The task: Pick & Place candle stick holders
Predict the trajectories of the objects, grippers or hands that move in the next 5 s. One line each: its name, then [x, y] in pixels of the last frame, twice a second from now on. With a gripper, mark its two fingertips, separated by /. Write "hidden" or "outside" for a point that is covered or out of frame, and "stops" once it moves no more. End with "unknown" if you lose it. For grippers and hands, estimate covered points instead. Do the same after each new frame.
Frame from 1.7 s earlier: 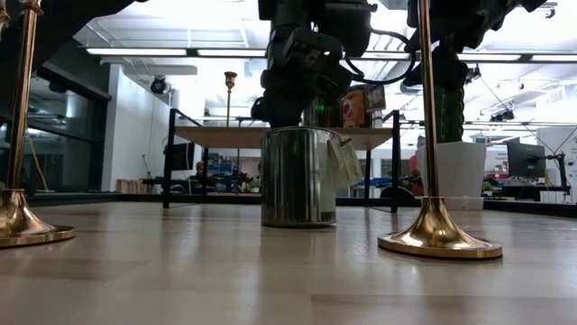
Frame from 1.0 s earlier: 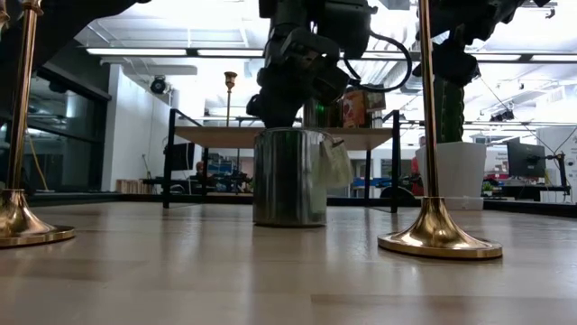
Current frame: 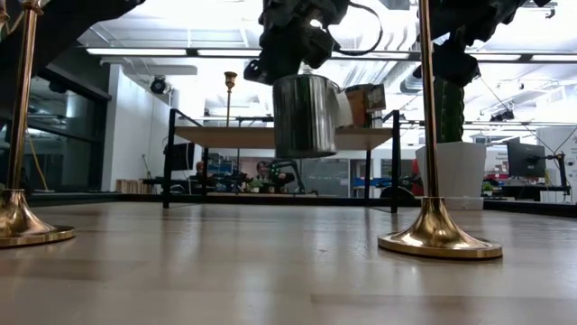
silver candle jar with tag: [305, 116] [302, 105] [288, 127] [226, 177] [158, 187] [156, 187] [156, 187] [163, 187] [179, 188] [173, 178] [229, 100]
robot's left gripper: [285, 96]/[285, 96] [281, 84]/[281, 84] [292, 74]/[292, 74] [289, 81]/[289, 81] [266, 64]/[266, 64] [157, 100]/[157, 100] [132, 149]/[137, 148] [143, 182]/[143, 191] [146, 211]/[151, 214] [137, 199]/[142, 198] [197, 130]/[203, 114]
robot's right gripper: [419, 44]/[415, 75] [417, 45]/[413, 75] [417, 45]/[413, 75] [416, 46]/[412, 75] [380, 51]/[378, 81] [382, 51]/[379, 81] [382, 51]/[380, 82] [381, 50]/[381, 83] [383, 55]/[385, 87] [386, 59]/[388, 90] [377, 42]/[375, 75]

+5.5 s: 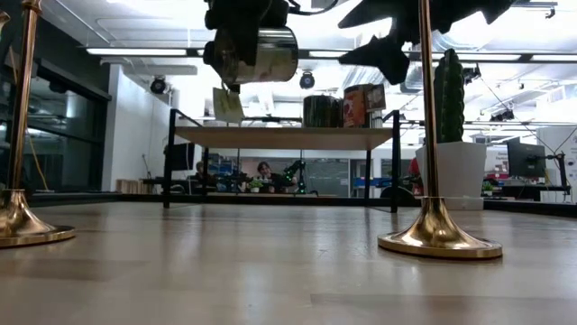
silver candle jar with tag: [258, 55] [258, 69] [264, 72] [272, 73] [275, 82] [278, 87] [278, 88] [274, 85] [274, 85] [279, 83] [283, 81]
robot's left gripper: [237, 92]/[249, 66] [239, 100]/[260, 77] [248, 103]/[273, 85] [260, 104]/[287, 86] [268, 111]/[298, 95] [272, 120]/[304, 100] [273, 111]/[304, 83] [264, 104]/[295, 74] [262, 106]/[295, 79] [264, 94]/[298, 70] [277, 91]/[308, 69]

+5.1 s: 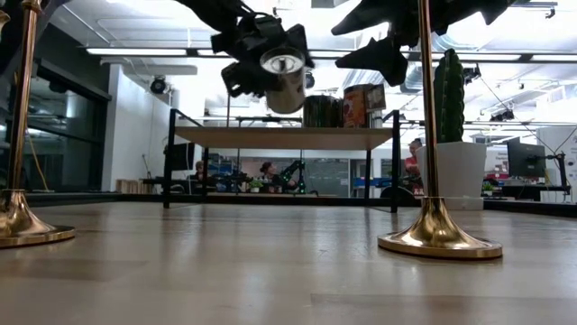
silver candle jar with tag: [284, 80] [282, 86] [280, 92] [280, 97] [281, 100] [291, 103] stops
robot's left gripper: [281, 88]/[312, 66] [276, 88]/[307, 70] [272, 84]/[302, 70] [278, 95]/[307, 81] [277, 96]/[310, 79] [287, 99]/[316, 80] [290, 98]/[317, 77] [290, 89]/[316, 67] [285, 69]/[309, 42] [272, 56]/[298, 20] [258, 65]/[285, 29]

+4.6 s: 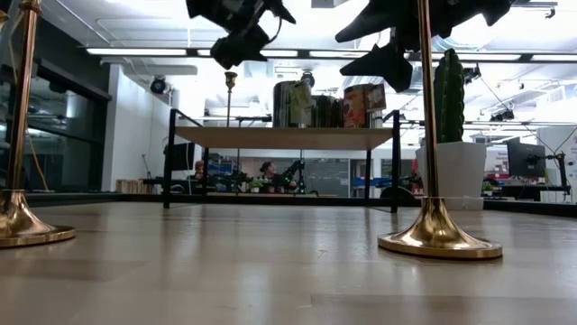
silver candle jar with tag: [293, 105] [293, 105] [293, 105] [293, 105] [293, 105] [293, 105] [293, 105] [298, 105] [311, 105] [322, 105] [325, 105]
robot's left gripper: [268, 58]/[294, 22] [256, 67]/[284, 32] [238, 79]/[270, 61] [218, 66]/[251, 66] [205, 92]/[241, 96] [204, 92]/[240, 97] [210, 94]/[246, 98] [232, 108]/[269, 108] [252, 114]/[288, 110] [264, 114]/[300, 107] [264, 111]/[300, 105]
robot's right gripper: [337, 41]/[340, 71] [337, 42]/[341, 72] [339, 38]/[342, 68] [360, 17]/[361, 49] outside/[383, 4] outside/[404, 2] outside outside outside outside outside

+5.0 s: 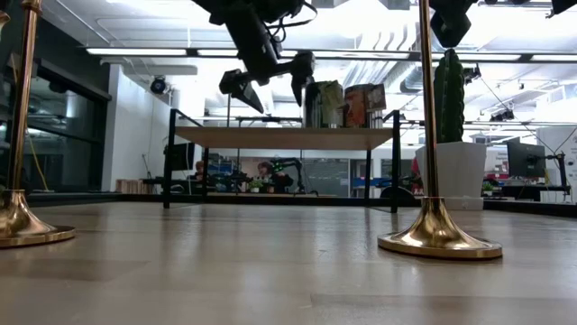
robot's left gripper: [264, 111]/[300, 105] [248, 99]/[283, 95] [232, 74]/[267, 69] [180, 46]/[216, 42] [151, 8]/outside [106, 17]/outside [78, 26]/outside outside outside outside outside
robot's right gripper: outside outside outside outside outside outside outside outside outside outside/[412, 3] outside/[412, 4]

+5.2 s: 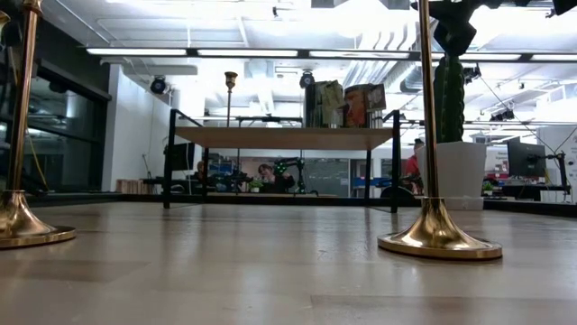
brass candlestick holder: [0, 126] [0, 126] [0, 126] [0, 126] [0, 126] [0, 126] [0, 126] [5, 120] [40, 97] [107, 63] [189, 47]
robot's left gripper: outside outside [16, 97]/outside [10, 88]/outside outside outside outside [0, 61]/outside [43, 23]/[42, 21] [114, 9]/[114, 8] [193, 1]/outside

